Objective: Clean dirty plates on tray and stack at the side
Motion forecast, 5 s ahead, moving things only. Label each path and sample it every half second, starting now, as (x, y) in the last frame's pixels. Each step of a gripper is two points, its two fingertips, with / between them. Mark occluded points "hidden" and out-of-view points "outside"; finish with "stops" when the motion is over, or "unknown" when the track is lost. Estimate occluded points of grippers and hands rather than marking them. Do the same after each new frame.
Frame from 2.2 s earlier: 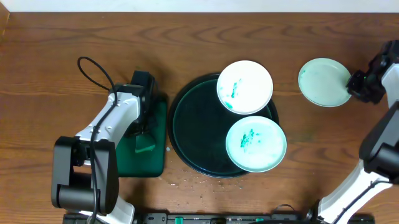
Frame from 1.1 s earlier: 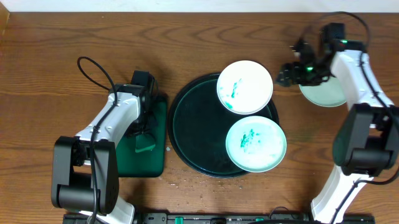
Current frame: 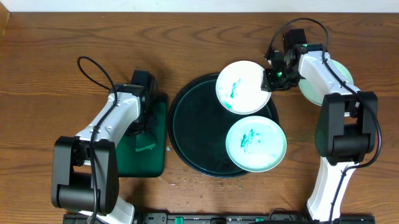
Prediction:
white plate: (244, 88) (244, 88) (244, 88) (244, 88) (242, 88) (239, 78) (223, 90) (215, 99) (211, 104) stops
robot's left gripper: (137, 130)/(139, 130) (137, 130)/(139, 130) (136, 128)/(141, 127) (136, 129)/(137, 129) (136, 130)/(137, 130) (136, 130)/(137, 129) (135, 129)/(136, 129) (135, 129)/(136, 129) (128, 121)/(129, 121) (128, 130)/(139, 127) (130, 132)/(140, 128)
robot's right gripper: (263, 88)/(269, 88) (263, 88)/(270, 88) (264, 85)/(270, 85) (263, 85)/(270, 85) (266, 85)/(266, 85) (265, 72)/(265, 72) (248, 80)/(248, 80) (241, 97)/(241, 97) (236, 98)/(236, 98) stops

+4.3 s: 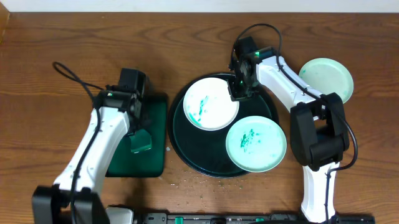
green sponge: (141, 141) (141, 141) (141, 141) (141, 142) (140, 140) (140, 139) (141, 142) (144, 144) (157, 136) (186, 119) (205, 113)
robot's left gripper: (125, 126)/(136, 122) (131, 131)/(142, 127) (128, 133)/(137, 129) (136, 132)/(137, 132) (134, 131)/(135, 131) (129, 115)/(131, 114) (126, 106)/(128, 105) (140, 135)/(141, 134) (145, 130)/(146, 129) (186, 107)/(187, 106) (201, 111)/(202, 111)
robot's right gripper: (236, 98)/(236, 98) (236, 99)/(236, 99) (236, 100)/(236, 100) (236, 101)/(236, 101) (237, 102)/(237, 102) (236, 101)/(236, 101) (236, 101)/(236, 101) (237, 102)/(237, 102) (236, 102)/(236, 102) (236, 102)/(236, 102) (230, 105)/(230, 105)

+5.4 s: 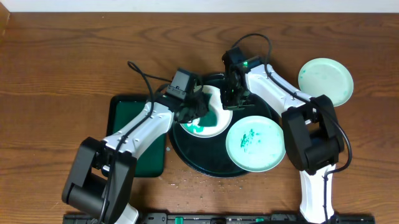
green sponge: (208, 115) (209, 114) (202, 115) (190, 117) (196, 120) (204, 124) (191, 125) (190, 121) (200, 119) (206, 125) (198, 130)
robot's left gripper: (205, 107)/(206, 107) (214, 111)/(215, 110) (187, 111)/(188, 111) (171, 118)/(173, 118) (203, 111)/(204, 111) (204, 121)/(206, 121) (179, 124)/(180, 124) (185, 110)/(187, 110) (201, 108)/(202, 107) (206, 122)/(207, 122) (191, 123)/(193, 123)
robot's right gripper: (230, 108)/(230, 108) (230, 109)/(230, 109) (229, 110)/(229, 110) (224, 112)/(224, 112) (226, 114)/(226, 114) stops

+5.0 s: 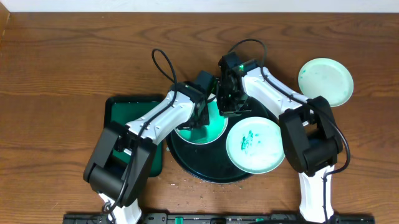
white plate: (201, 118) (200, 118) (199, 118) (199, 118) (198, 119) (198, 119) (198, 119) (197, 118) (199, 111) (206, 102) (223, 94)
green sponge: (198, 130) (186, 116) (137, 114) (135, 123) (132, 132) (132, 136) stops
robot's left gripper: (191, 123)/(193, 123) (181, 104)/(183, 104) (128, 104)/(129, 104) (122, 126)/(133, 122) (117, 124)/(138, 115) (112, 117)/(135, 104) stops
robot's right gripper: (226, 116)/(226, 116) (226, 116)/(226, 116) (226, 115)/(226, 115) (226, 115)/(226, 115) (224, 114)/(224, 114) (223, 107)/(223, 107) (222, 94)/(235, 91) (219, 108)/(221, 108) (220, 107)/(220, 107) (231, 92)/(231, 92) (246, 79)/(246, 79)

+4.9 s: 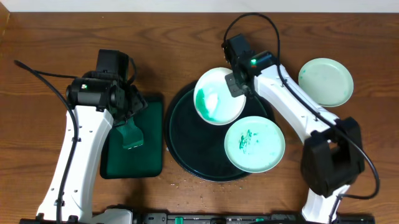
white plate: (220, 96) (234, 87) (239, 83) (246, 82) (249, 79) (251, 74) (247, 75) (232, 70) (231, 86) (227, 95) (222, 103)
robot's right gripper: (243, 83)/(243, 83) (255, 69)/(255, 69) (246, 66)/(246, 66) (243, 64)/(243, 64) (243, 55)/(243, 55) (244, 54)/(244, 54) (241, 56)/(241, 56) (232, 57)/(232, 57) (236, 74)/(236, 74) (242, 83)/(242, 83) (252, 90)/(252, 90)

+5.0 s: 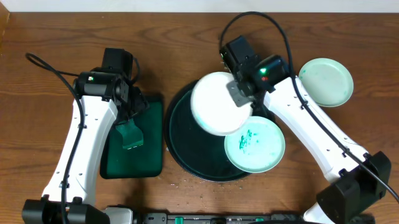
white plate: (222, 103) (255, 94) (289, 84) (294, 90) (297, 94) (297, 94) (297, 94) (293, 91) (291, 84) (316, 85) (332, 85)
robot's right gripper: (252, 90)/(252, 90) (253, 89)/(253, 89) (279, 70)/(279, 70) (251, 61)/(251, 61) (303, 71)/(323, 78) (317, 86)/(334, 97) (318, 92)/(335, 102) (318, 102)/(318, 102) (314, 96)/(314, 96) (342, 100)/(342, 100) (352, 103)/(352, 103)

